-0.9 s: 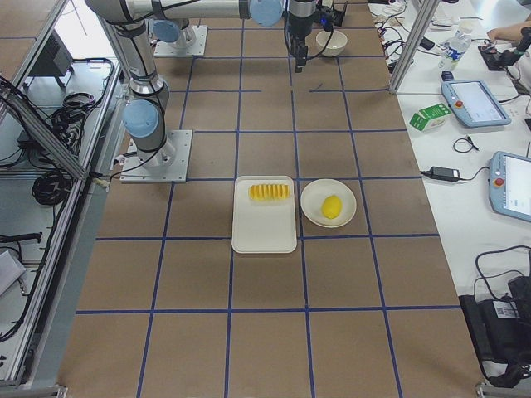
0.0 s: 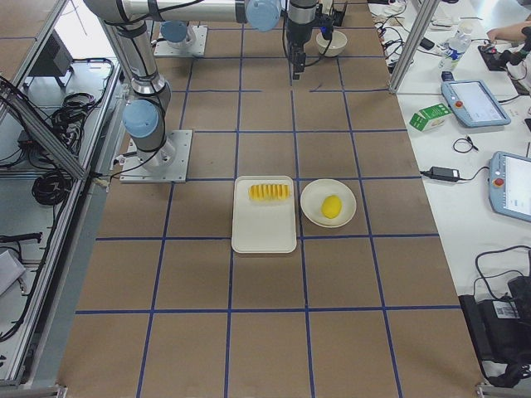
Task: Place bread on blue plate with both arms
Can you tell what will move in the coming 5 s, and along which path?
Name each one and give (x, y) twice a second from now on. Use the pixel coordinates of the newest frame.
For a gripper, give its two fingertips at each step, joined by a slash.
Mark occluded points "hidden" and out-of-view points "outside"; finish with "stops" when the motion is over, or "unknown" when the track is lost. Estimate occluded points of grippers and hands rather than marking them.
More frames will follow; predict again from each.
yellow ridged bread: (270, 192) (270, 192) (270, 192) (270, 192) (270, 192) (270, 191) (274, 191) (281, 184) (296, 158) (300, 130) (298, 108)
blue plate: hidden hidden hidden (293, 4) (293, 4) (293, 4) (291, 3) (292, 8) (296, 29) (294, 59) (293, 77)
right gripper: (296, 80)/(296, 74) (288, 120)/(288, 113) (280, 160)/(280, 152) (273, 199)/(273, 190) (272, 198)/(272, 190) (272, 197)/(272, 191) (276, 196)/(276, 190) (284, 188)/(284, 182) (299, 163)/(299, 157) (304, 134)/(304, 128) (301, 112)/(301, 107)
left gripper: outside outside outside outside outside outside outside outside (292, 26)/(292, 22) (290, 47)/(290, 44) (290, 57)/(290, 53)

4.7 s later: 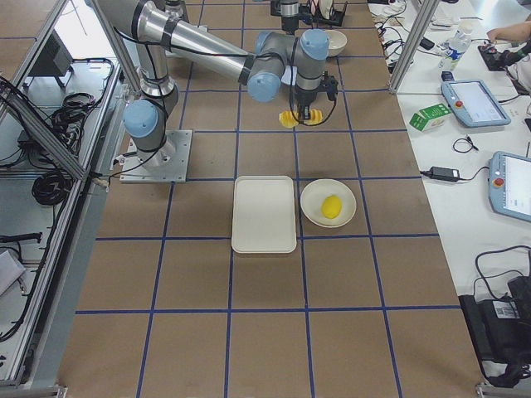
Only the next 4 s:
yellow ridged bread: (300, 118) (297, 102) (293, 88) (292, 88) stops
blue plate: (293, 72) (293, 80) (294, 86) stops
right gripper: (304, 122)/(304, 116) (300, 106)/(300, 101) (296, 92)/(296, 87) (294, 92)/(294, 86) (294, 91)/(294, 85) (299, 89)/(299, 83) (304, 87)/(304, 82) (307, 82)/(307, 76) (308, 79)/(308, 73)

